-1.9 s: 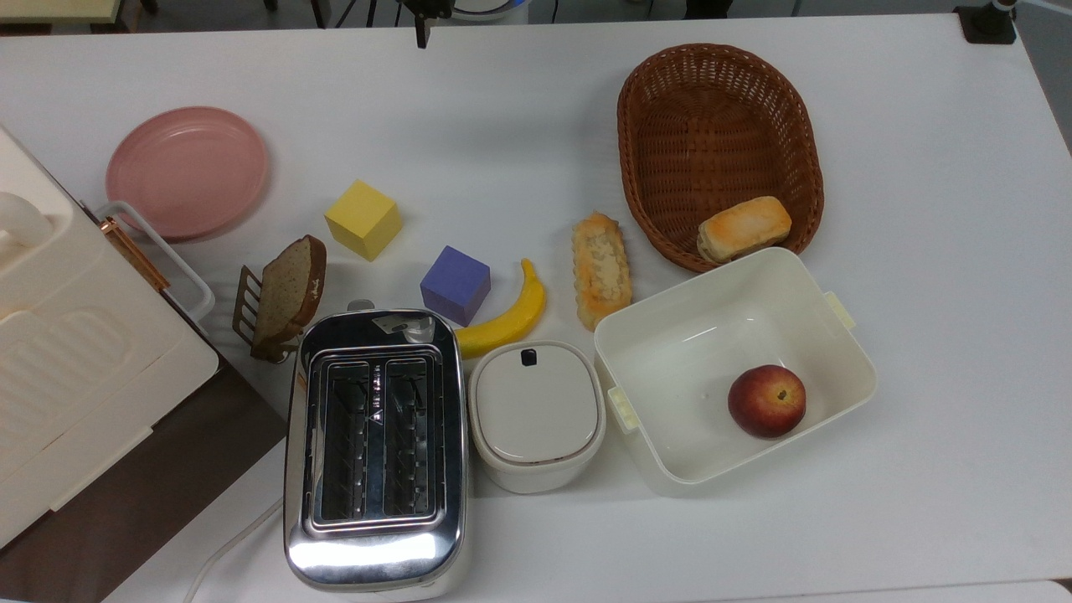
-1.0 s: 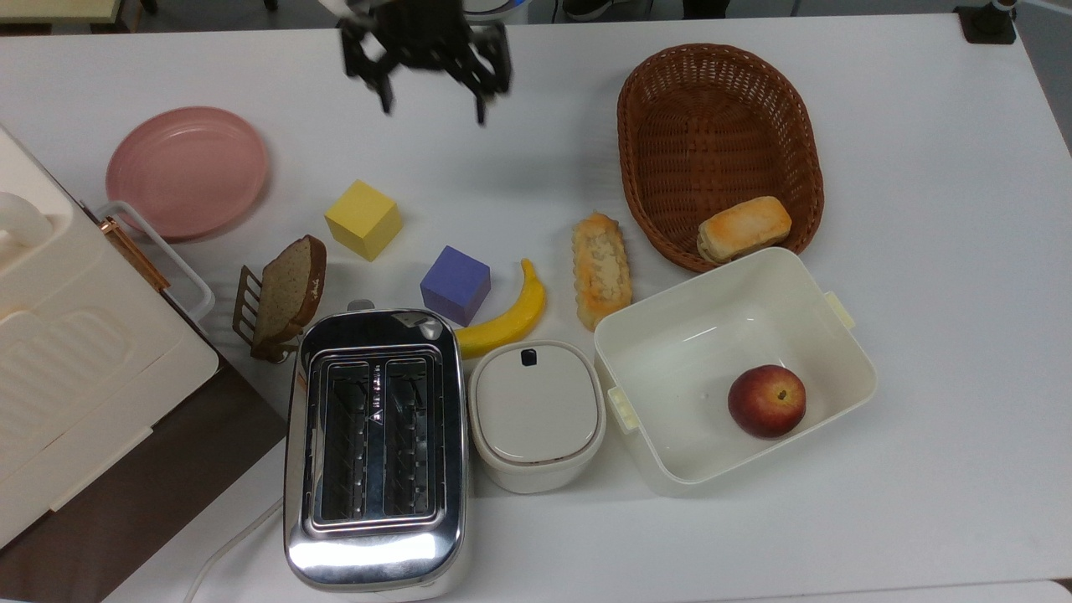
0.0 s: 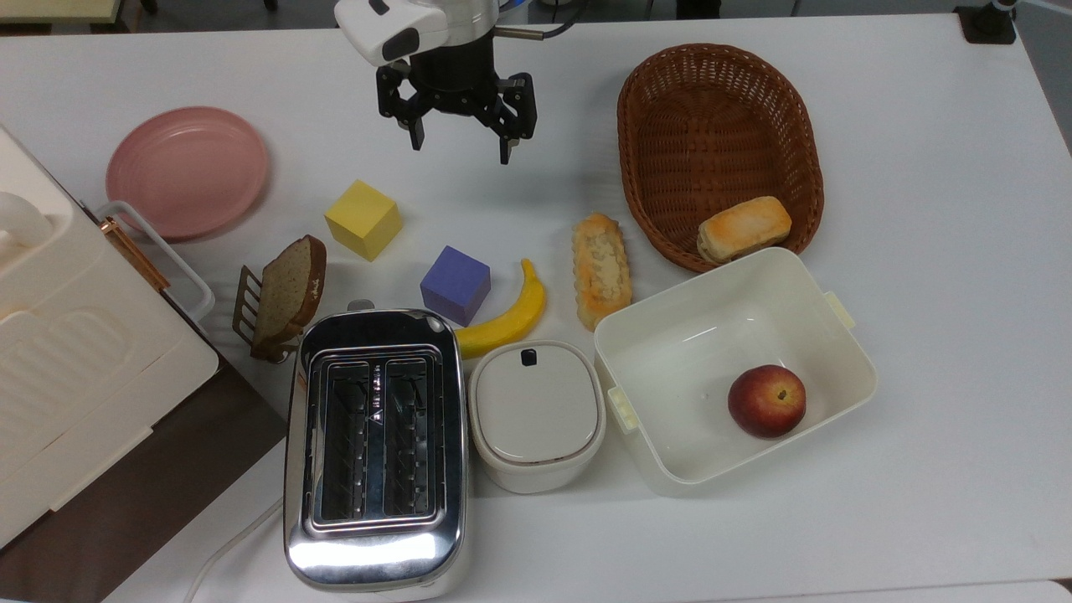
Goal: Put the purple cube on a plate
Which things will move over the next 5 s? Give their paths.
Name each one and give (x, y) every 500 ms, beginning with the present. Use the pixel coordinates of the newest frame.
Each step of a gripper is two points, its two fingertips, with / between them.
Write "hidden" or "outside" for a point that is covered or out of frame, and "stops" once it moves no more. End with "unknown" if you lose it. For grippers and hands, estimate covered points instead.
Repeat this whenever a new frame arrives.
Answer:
gripper: (422, 144)/(502, 157) (425, 175)/(502, 193) (437, 209)/(507, 234) (418, 231)/(478, 265) (415, 249)/(473, 285) (416, 251)/(475, 287) (422, 261)/(473, 290) (443, 279)/(448, 282) (441, 278)/(443, 279) (430, 268)/(455, 281) (409, 249)/(473, 283)

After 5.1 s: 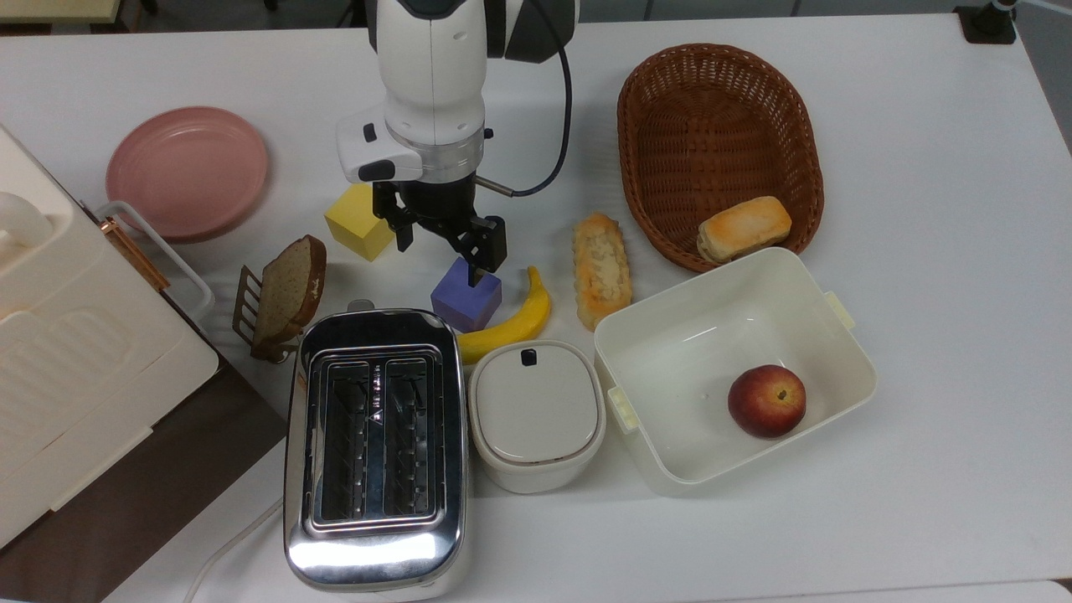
purple cube: (466, 295) (466, 295) (466, 295) (466, 295) (464, 295) (464, 295) (464, 295) (464, 295) (461, 293) (420, 239) (310, 157)
gripper: (408, 247)/(473, 280) (440, 261)/(508, 288) (443, 280)/(510, 307) (443, 282)/(510, 309) (440, 282)/(507, 309) (435, 282)/(502, 310) (434, 278)/(501, 306) (433, 276)/(499, 303) (445, 286)/(483, 302) (412, 240)/(450, 258) (280, 114)/(319, 136)

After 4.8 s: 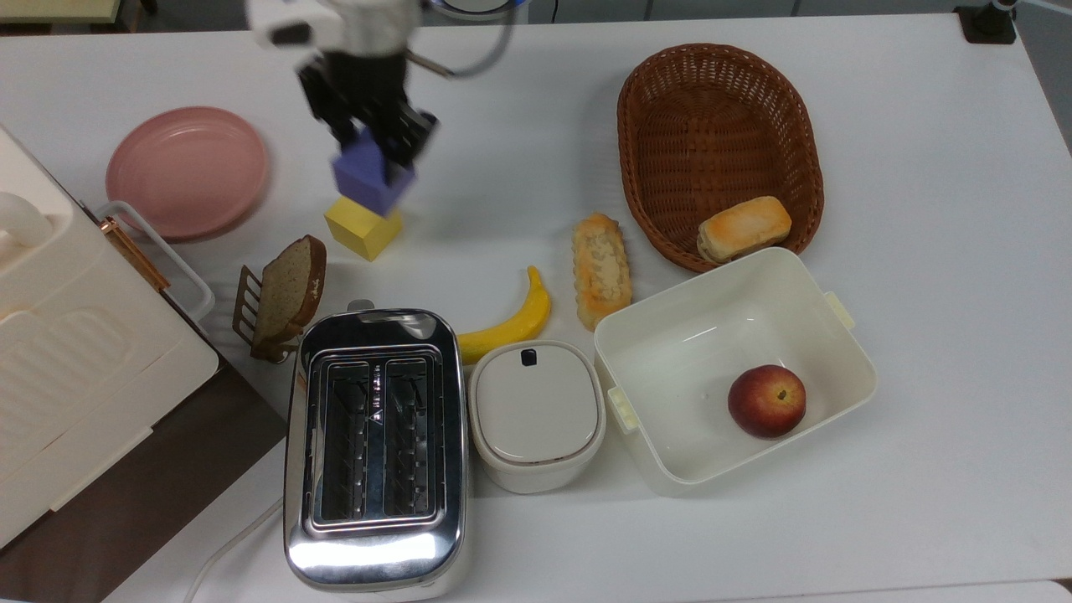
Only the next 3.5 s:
purple cube: (373, 173) (221, 136) (175, 152) (175, 155) stops
gripper: (350, 157)/(388, 179) (189, 103)/(224, 127) (148, 138)/(179, 163) (153, 138)/(185, 162) (153, 135)/(189, 162) (141, 123)/(199, 166) (244, 83)/(325, 117) (449, 59)/(544, 76)

